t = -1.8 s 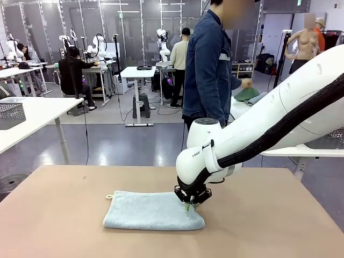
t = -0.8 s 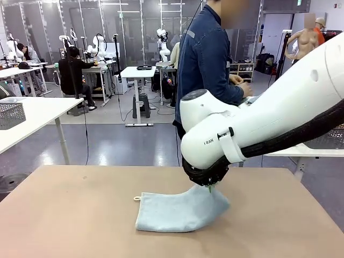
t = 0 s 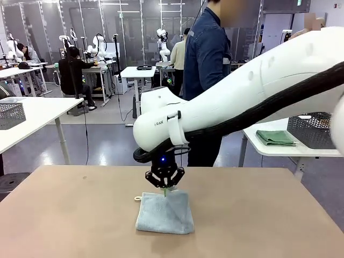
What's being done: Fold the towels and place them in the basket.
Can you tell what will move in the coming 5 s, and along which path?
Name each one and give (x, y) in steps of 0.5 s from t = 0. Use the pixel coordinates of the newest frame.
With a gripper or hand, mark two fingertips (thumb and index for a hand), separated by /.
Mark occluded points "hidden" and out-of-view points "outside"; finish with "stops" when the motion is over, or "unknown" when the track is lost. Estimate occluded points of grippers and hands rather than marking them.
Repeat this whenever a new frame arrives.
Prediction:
green towel: hidden hidden hidden hidden hidden hidden hidden hidden (259, 117) (255, 109) (254, 111)
hand on the left: outside (255, 65)/(260, 67) outside outside outside outside outside outside outside (218, 132)/(212, 137) (217, 132)/(211, 137)
hand on the right: outside outside outside outside outside outside outside outside (249, 103)/(254, 103) (249, 98)/(255, 101) (257, 101)/(264, 100)
robot's right gripper: (170, 193)/(169, 193) (161, 201)/(147, 200) (160, 199)/(140, 196) (167, 197)/(142, 193) (164, 197)/(139, 193) (164, 197)/(140, 193) (166, 195)/(141, 191) (200, 195)/(176, 185) (202, 207)/(183, 192) (197, 217)/(181, 201) (186, 220)/(172, 204)

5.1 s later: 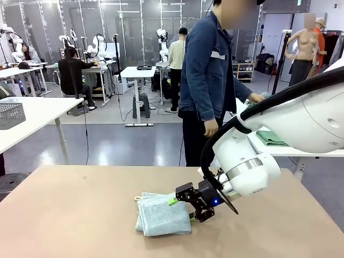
light blue towel: (164, 214) (156, 213) (154, 212) (154, 212) (191, 210) (228, 207) (264, 208) (285, 211) (288, 211) stops
green towel: (254, 111) hidden hidden hidden hidden hidden (270, 128) (277, 133) stops
hand on the left: (217, 132)/(211, 137) (206, 134)/(203, 139) (242, 112)/(244, 117) outside outside outside (284, 125)/(289, 132) (262, 138)/(263, 145) (224, 145)/(217, 151) (228, 142)/(221, 147) (223, 142)/(216, 147)
hand on the right: (259, 101)/(266, 100) (257, 108)/(264, 107) (250, 103)/(257, 102) outside outside outside outside outside outside (240, 104)/(240, 106) (252, 103)/(256, 102)
robot's right gripper: (182, 219)/(170, 206) (175, 218)/(169, 212) (172, 216)/(171, 215) (171, 216)/(170, 215) (177, 209)/(176, 208) (228, 199)/(227, 198) (284, 208)/(283, 207) (309, 209)/(301, 207) (325, 205)/(304, 201) (333, 202)/(306, 199) (334, 203)/(307, 199)

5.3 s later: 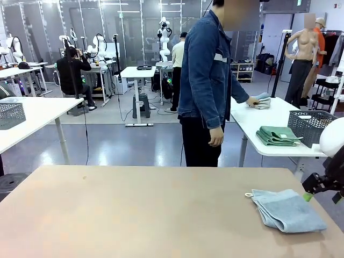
white towel: (261, 103) (261, 99) (261, 91) (212, 111) (175, 122) (157, 121) (149, 126) (150, 184) (152, 218) stops
hand on the left: (222, 141)/(216, 146) (219, 141)/(212, 146) (226, 137)/(220, 141) (197, 120)/(196, 127) (170, 106)/(172, 114) (145, 95)/(149, 100) (119, 93)/(122, 100) (102, 123)/(97, 132) (115, 173)/(112, 181) (120, 178)/(118, 187) (123, 155)/(121, 162)
hand on the right: (255, 105)/(260, 102) (254, 97)/(260, 92) (263, 82)/(268, 78) (213, 95)/(217, 97) (181, 106)/(184, 110) (177, 111)/(179, 116) (191, 117)/(193, 121) (204, 132)/(204, 139) (197, 180)/(199, 187) (192, 184)/(196, 190) (209, 154)/(217, 161)
robot's right gripper: (334, 203)/(307, 199) (334, 203)/(307, 199) (338, 190)/(311, 188) outside outside outside stops

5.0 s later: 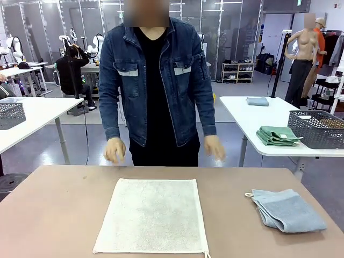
hand on the left: (123, 155)/(121, 162) (127, 159)/(125, 163) (166, 153)/(162, 157) (201, 143)/(196, 147) (221, 133)/(216, 138) (223, 135)/(218, 141) (225, 137)/(219, 143) outside outside outside (268, 84)/(267, 91)
hand on the right: (209, 154)/(217, 161) (205, 134)/(209, 138) (207, 124)/(209, 128) (216, 112)/(219, 114) (231, 102)/(237, 102) (242, 102)/(246, 101) (250, 103)/(254, 100) outside outside outside outside
robot's left gripper: outside outside outside outside outside/(10, 79) outside/(32, 149) (24, 215)/(47, 181) (24, 214)/(47, 180) (46, 248)/(67, 216) (78, 253)/(90, 224) outside/(97, 231)
robot's right gripper: outside outside outside outside (314, 138)/(316, 174) (278, 191)/(294, 238) (251, 207)/(261, 251) (250, 206)/(260, 250) (224, 211)/(231, 251) (207, 234)/outside (205, 239)/outside

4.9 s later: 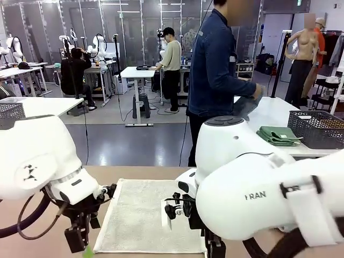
grey-blue towel: (246, 104) (266, 97) (268, 104) (258, 116) (253, 115) (253, 115) (254, 114) (254, 114) (254, 115) (254, 113) (254, 109)
hand on the left: (261, 89)/(260, 96) (280, 80)/(280, 86) (269, 99)/(270, 106) (251, 117)/(250, 123) (249, 117)/(247, 122) (258, 115)/(259, 117) (267, 113)/(270, 113) (272, 115)/(276, 115) (270, 119)/(274, 118) (260, 123)/(264, 124) (248, 128)/(249, 131)
hand on the right: outside (261, 74)/(266, 75) (260, 79)/(264, 82) outside outside outside outside outside outside outside outside
robot's left gripper: (88, 256)/(97, 229) (91, 257)/(99, 230) outside/(99, 233) outside/(97, 237) outside/(100, 239) outside/(100, 240) outside/(99, 245) outside/(97, 252) (96, 256)/(96, 255) (94, 254)/(94, 254) outside/(92, 254)
robot's right gripper: (205, 239)/outside (207, 240)/outside (207, 242)/outside (207, 245)/outside (208, 245)/outside (208, 244)/outside (208, 247)/outside (208, 250)/outside (207, 254)/(207, 257) stops

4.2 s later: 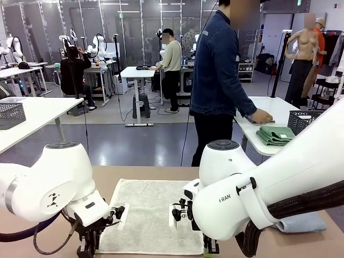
grey-blue towel: (254, 115) (254, 111) (254, 108) (253, 104) (254, 110) (254, 113) (254, 113) (254, 113) (248, 113) (253, 111) (265, 109)
hand on the left: (268, 120)/(273, 119) (256, 125)/(258, 127) (244, 131)/(243, 134) (232, 136)/(228, 141) (231, 138)/(227, 144) (232, 134)/(228, 140) (243, 122)/(240, 127) (257, 112)/(255, 118) (252, 111)/(251, 116) (253, 104)/(257, 110) (266, 103)/(270, 106)
hand on the right: outside outside outside (248, 91)/(256, 90) (253, 103)/(261, 104) (254, 111)/(262, 111) (248, 106)/(254, 108) (241, 108)/(246, 109) (233, 110)/(238, 110) (236, 111)/(240, 111) (242, 113)/(240, 118)
robot's left gripper: (96, 256)/(96, 256) outside/(91, 255) outside/(93, 253) outside/(94, 251) (94, 251)/(98, 241) (91, 253)/(97, 238) outside/(97, 241) outside/(98, 245) outside/(98, 248) outside/(98, 250) (97, 254)/(98, 252)

